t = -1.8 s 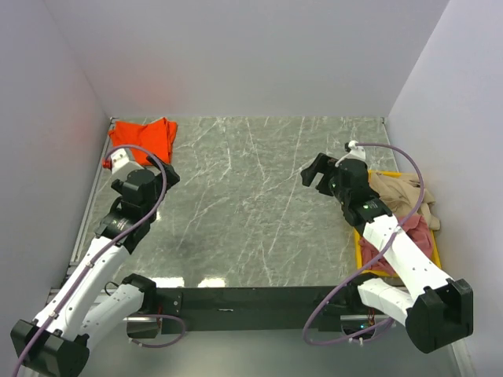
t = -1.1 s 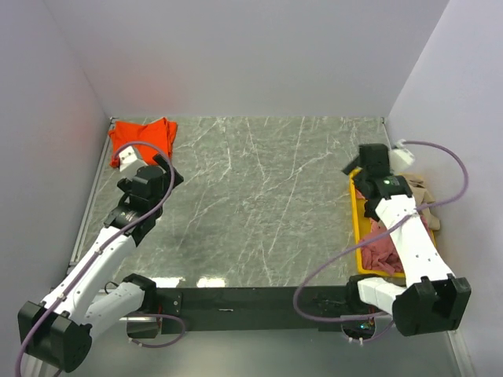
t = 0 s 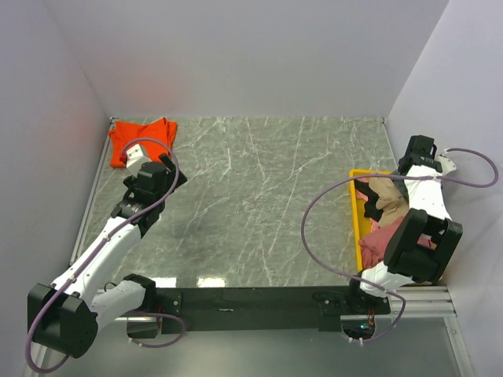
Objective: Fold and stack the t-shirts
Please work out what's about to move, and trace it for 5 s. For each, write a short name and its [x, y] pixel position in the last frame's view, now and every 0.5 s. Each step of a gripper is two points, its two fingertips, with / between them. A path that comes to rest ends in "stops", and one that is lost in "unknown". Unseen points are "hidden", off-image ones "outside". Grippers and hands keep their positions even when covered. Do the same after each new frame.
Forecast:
tan t-shirt: [397, 198] [401, 189] [317, 155] [244, 136] [241, 178] [251, 187] [251, 187] [251, 187] [251, 187] [250, 186] [246, 180]
robot's left gripper: [155, 186]/[178, 171] [153, 185]/[176, 169] [151, 184]/[174, 168] [144, 197]/[165, 177] [139, 222]/[156, 198] [164, 214]/[183, 195] [181, 178]/[199, 165] [186, 177]/[199, 170] [199, 172]/[199, 172] [196, 162]/[196, 162] [189, 145]/[189, 145]
robot's right gripper: [399, 186]/[411, 202] [422, 171]/[422, 171] [401, 51]/[401, 51] [247, 79]/[247, 79] [305, 176]/[319, 178] [308, 183]/[330, 190] [306, 197]/[327, 203] [304, 208]/[325, 214] [303, 210]/[324, 216] [304, 220]/[317, 224] [312, 207]/[312, 207]

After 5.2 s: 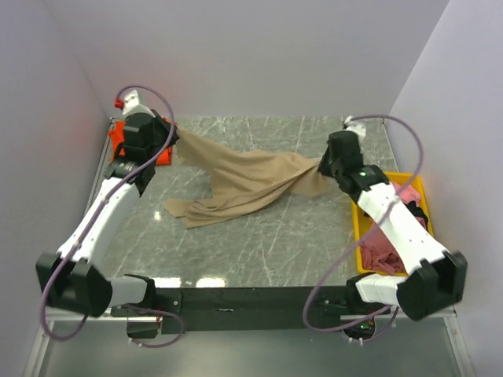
tan t-shirt: [244, 177] [241, 160] [246, 179] [260, 212] [257, 204] [256, 203] [256, 202] [256, 198] [257, 191] stops
robot's left gripper: [174, 126]/[174, 126] [100, 78]/[100, 78] outside [123, 89]/[125, 88] [138, 152]/[159, 135] [161, 152]/[181, 138] [188, 166]/[207, 154] [189, 194]/[208, 179] [204, 225]/[223, 209] [168, 235]/[188, 216] [178, 252]/[187, 243]
robot's right gripper: [324, 163]/[324, 163] [384, 108]/[384, 108] [451, 105]/[451, 105] [333, 85]/[333, 85] [293, 136]/[314, 138] [280, 191]/[301, 195] [279, 206]/[299, 212] [272, 179]/[292, 184] [256, 152]/[274, 155] [269, 142]/[290, 145] [283, 196]/[305, 201]

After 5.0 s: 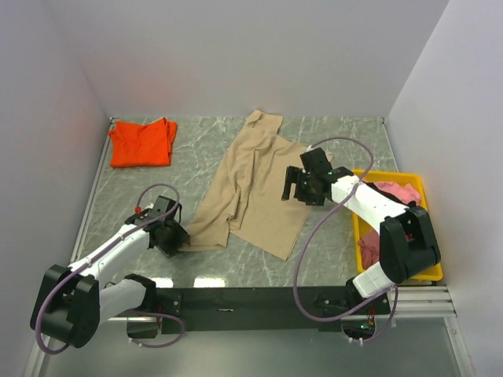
tan t-shirt: [258, 188] [258, 188] [259, 188] [259, 183] [255, 169] [238, 168] [231, 183] [229, 197] [238, 189] [243, 184] [245, 176]
robot's left gripper: [178, 252]/[188, 242] [179, 246]/[184, 241] [183, 234]/[183, 234] [191, 216]/[191, 216] [171, 150]/[171, 150] [74, 92]/[74, 92] [107, 41]/[107, 41] [194, 107]/[194, 107] [201, 112]/[201, 112] [197, 103]/[197, 103] [194, 91]/[194, 91]
robot's right gripper: [282, 199]/[304, 203] [277, 235]/[300, 235] [271, 257]/[293, 254] [294, 244]/[294, 244] [330, 164]/[330, 164] [395, 107]/[395, 107] [368, 90]/[368, 90] [315, 135]/[315, 135] [314, 127]/[314, 127] [327, 129]/[327, 129] [326, 122]/[326, 122]

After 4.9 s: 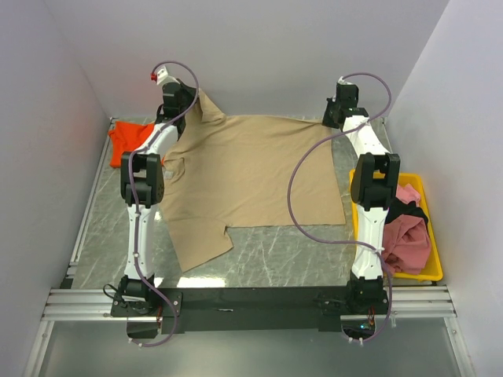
tan t-shirt: [245, 176] [245, 177] [244, 177] [247, 163] [238, 149] [239, 148] [248, 96] [250, 106] [247, 171] [239, 157] [236, 172]
robot's left gripper: [194, 90]/[194, 90] [194, 98]/[194, 98] [193, 117]/[193, 117] [174, 106]/[174, 106] [66, 71]/[66, 71] [117, 21]/[117, 21] [121, 10]/[121, 10] [159, 138]/[159, 138] [166, 189]/[166, 189] [97, 134]/[97, 134] [115, 49]/[115, 49]
robot's right gripper: [326, 123]/[326, 123] [325, 122]/[325, 122] [324, 137]/[324, 137] [341, 119]/[341, 119] [416, 98]/[416, 98] [368, 68]/[368, 68] [362, 41]/[362, 41] [341, 133]/[341, 133] [337, 170]/[337, 170] [386, 129]/[386, 129] [370, 90]/[370, 90]

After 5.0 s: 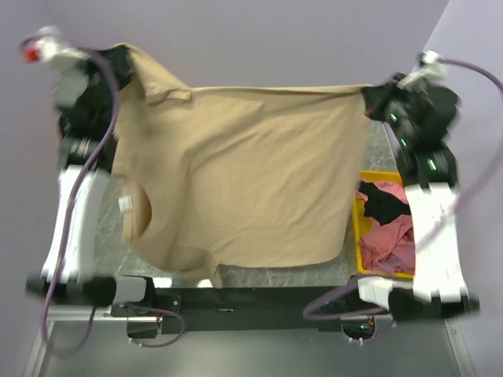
tan t-shirt: [236, 173] [253, 85] [242, 95] [239, 157] [242, 167] [244, 177] [246, 187] [246, 184] [247, 177] [247, 174] [248, 172]
robot's left gripper: [123, 46]/[123, 46] [140, 10]/[140, 10] [148, 103]/[148, 103] [179, 205]/[179, 205] [170, 207]/[170, 207] [169, 234]/[169, 234] [172, 245]/[172, 245] [185, 207]/[185, 207] [185, 182]/[185, 182] [187, 168]/[187, 168] [195, 156]/[198, 153]
robot's right gripper: [365, 88]/[365, 88] [359, 40]/[359, 40] [340, 114]/[340, 114] [323, 186]/[323, 186] [334, 194]/[334, 194] [339, 222]/[339, 222] [340, 238]/[340, 238] [334, 211]/[334, 211] [337, 198]/[337, 198] [339, 195]/[339, 195] [338, 191]/[339, 192]

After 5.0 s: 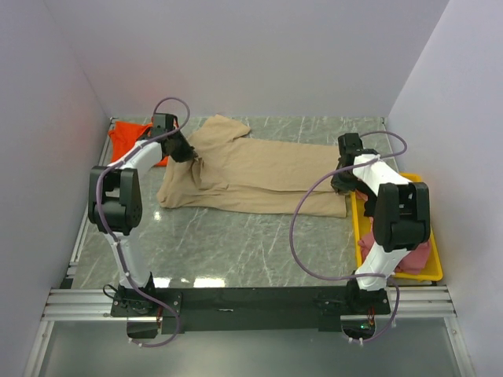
tan t-shirt: [248, 172] [248, 172] [248, 172] [241, 183] [235, 193] [233, 198] stops
robot's left gripper: [195, 156]/[197, 155] [181, 161]/[201, 149] [182, 199]/[199, 183] [164, 227]/[180, 206] [168, 219]/[186, 199] [180, 220]/[191, 211] [189, 210]/[189, 210] [208, 196]/[208, 196] [211, 189]/[223, 187] [194, 192]/[219, 186] [187, 206]/[211, 197]
robot's right gripper: [338, 192]/[338, 192] [321, 180]/[337, 184] [300, 200]/[317, 205] [295, 219]/[312, 224] [295, 226]/[312, 230] stops

